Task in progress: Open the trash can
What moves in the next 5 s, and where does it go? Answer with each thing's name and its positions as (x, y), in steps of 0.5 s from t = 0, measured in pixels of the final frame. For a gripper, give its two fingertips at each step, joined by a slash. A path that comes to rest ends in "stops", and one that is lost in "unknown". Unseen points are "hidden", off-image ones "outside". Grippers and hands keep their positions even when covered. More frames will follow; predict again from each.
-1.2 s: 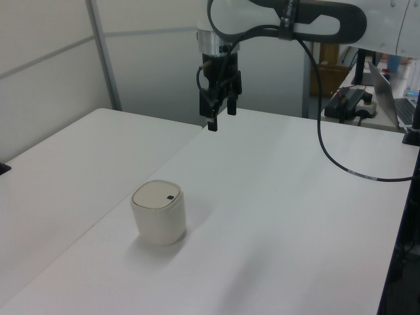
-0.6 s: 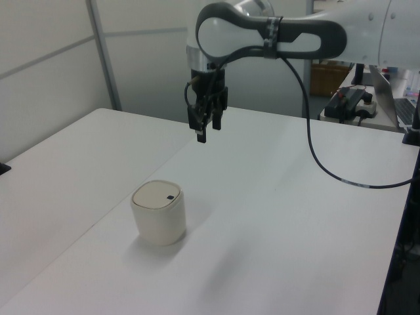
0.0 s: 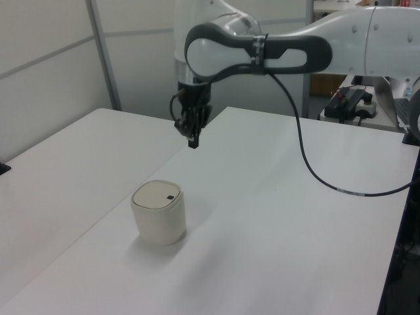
cream trash can lid: (156, 195) (156, 195) (156, 195) (156, 195) (156, 195) (147, 187) (137, 176) stops
gripper: (196, 146)/(193, 147) (174, 169)/(174, 169) (173, 179)/(173, 179) (175, 189)/(175, 189) (173, 197)/(173, 197) (171, 193)/(171, 193) (182, 157)/(180, 159) (219, 128)/(206, 141) (242, 111)/(224, 129) stops

